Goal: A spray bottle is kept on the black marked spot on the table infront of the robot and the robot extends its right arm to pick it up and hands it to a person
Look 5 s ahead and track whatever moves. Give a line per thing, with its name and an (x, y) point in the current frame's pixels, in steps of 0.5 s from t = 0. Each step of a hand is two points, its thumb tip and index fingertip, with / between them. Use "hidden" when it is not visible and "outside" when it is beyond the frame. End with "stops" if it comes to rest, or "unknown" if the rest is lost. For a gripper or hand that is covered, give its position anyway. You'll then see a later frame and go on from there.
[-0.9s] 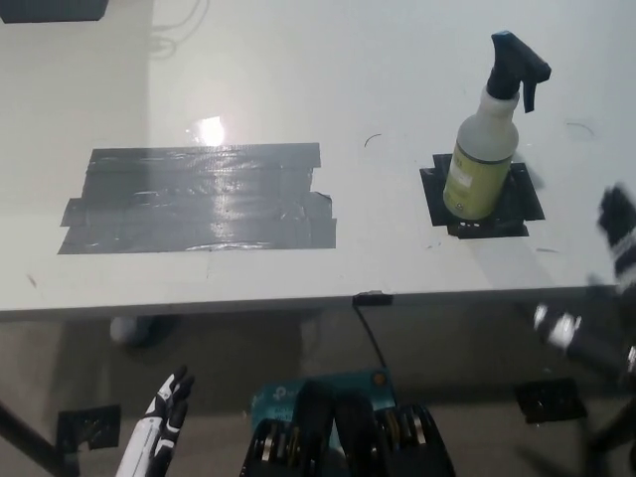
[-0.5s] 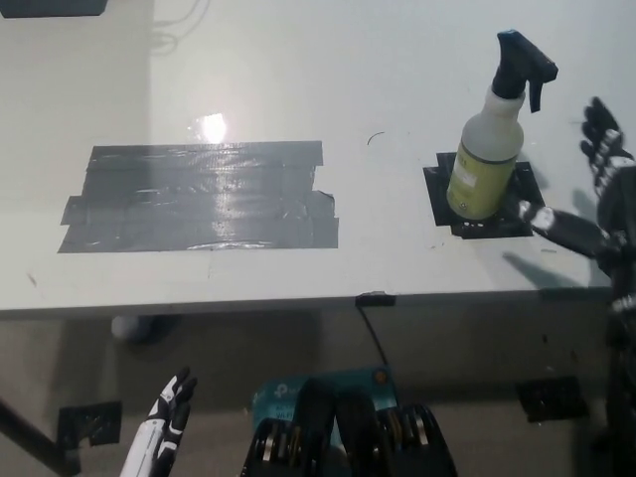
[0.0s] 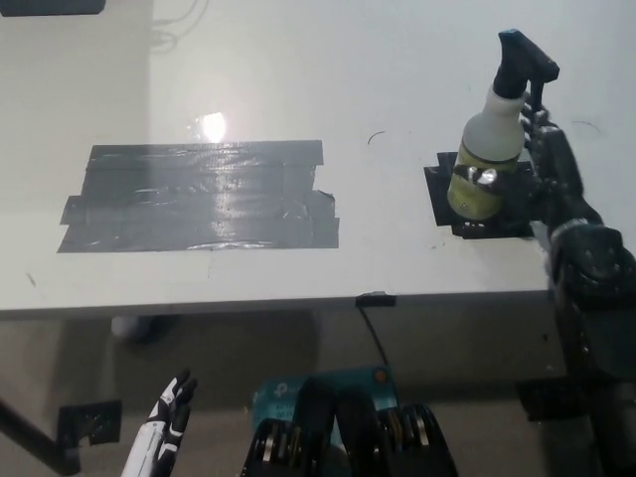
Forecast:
spray bottle with green label: (492, 136) (493, 126) (510, 109) (512, 97) (438, 121) (376, 136) (345, 109) (273, 35) hidden hidden hidden
left robot hand: (186, 406)/(187, 371) (185, 405)/(186, 369) (186, 398)/(186, 362) (187, 394)/(187, 357) (189, 400)/(190, 364) (192, 400)/(193, 363) (194, 391)/(195, 354) (195, 388)/(195, 349) (195, 388)/(196, 351) (196, 387)/(198, 352) (197, 378)/(200, 342)
right robot hand: (455, 170)/(528, 95) (453, 174)/(515, 121) (461, 159)/(522, 129) (450, 143)/(520, 120) (384, 178)/(448, 143) (330, 198)/(387, 164) (298, 163)/(357, 131) (313, 177)/(348, 104) (427, 248)/(472, 126) (446, 392)/(496, 286) (432, 439)/(476, 337)
human hand: outside outside outside outside outside (327, 21)/(338, 81) (331, 41)/(367, 56) outside outside outside outside

